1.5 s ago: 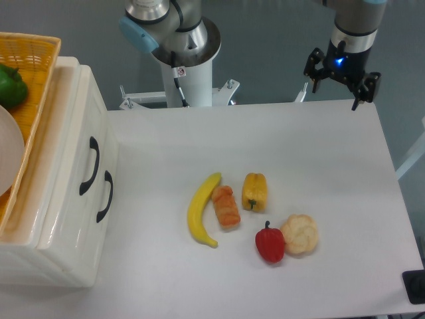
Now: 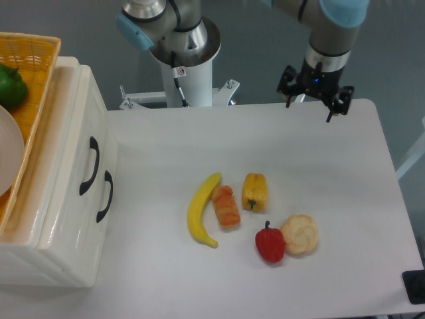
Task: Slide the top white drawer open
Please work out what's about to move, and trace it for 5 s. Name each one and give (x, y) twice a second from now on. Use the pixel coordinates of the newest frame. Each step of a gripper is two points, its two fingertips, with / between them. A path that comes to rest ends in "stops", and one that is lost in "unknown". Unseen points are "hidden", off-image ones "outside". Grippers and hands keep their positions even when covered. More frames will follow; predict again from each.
gripper: (327, 118)/(290, 104) (300, 131)/(261, 125) (254, 154)/(213, 153) (222, 161)/(180, 163) (196, 160)/(154, 163) (179, 160)/(137, 166) (161, 164)/(119, 169) (147, 166)/(104, 164) (146, 165)/(104, 163) (142, 168)/(99, 164) (138, 169)/(95, 165)

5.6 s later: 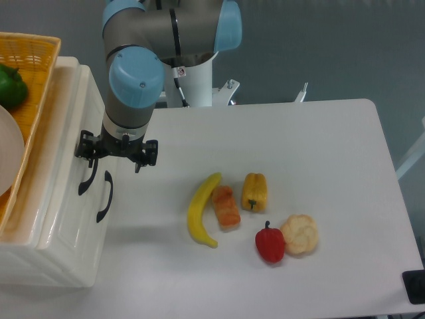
white drawer with black handle: (23, 165) (23, 165) (23, 165) (25, 165) (34, 166) (46, 167) (62, 167) (78, 167) (95, 167) (102, 168) (106, 169)
gripper: (135, 169)/(92, 164) (135, 169)/(93, 164) (135, 171)/(94, 167) (137, 171)/(95, 167) (145, 172)/(103, 168) (159, 173)/(118, 170) (173, 174)/(132, 169) (191, 174)/(151, 170) (207, 172)/(168, 170) (217, 172)/(177, 171) (217, 173)/(177, 172)

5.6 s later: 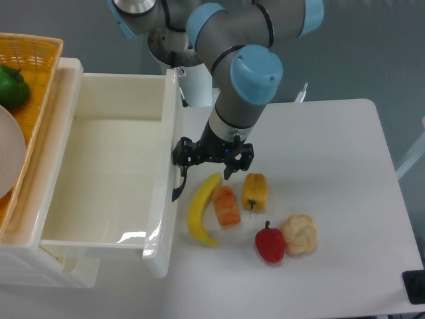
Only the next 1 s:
gripper: (224, 176)/(184, 173) (222, 177)/(182, 174) (213, 176)/(174, 172)

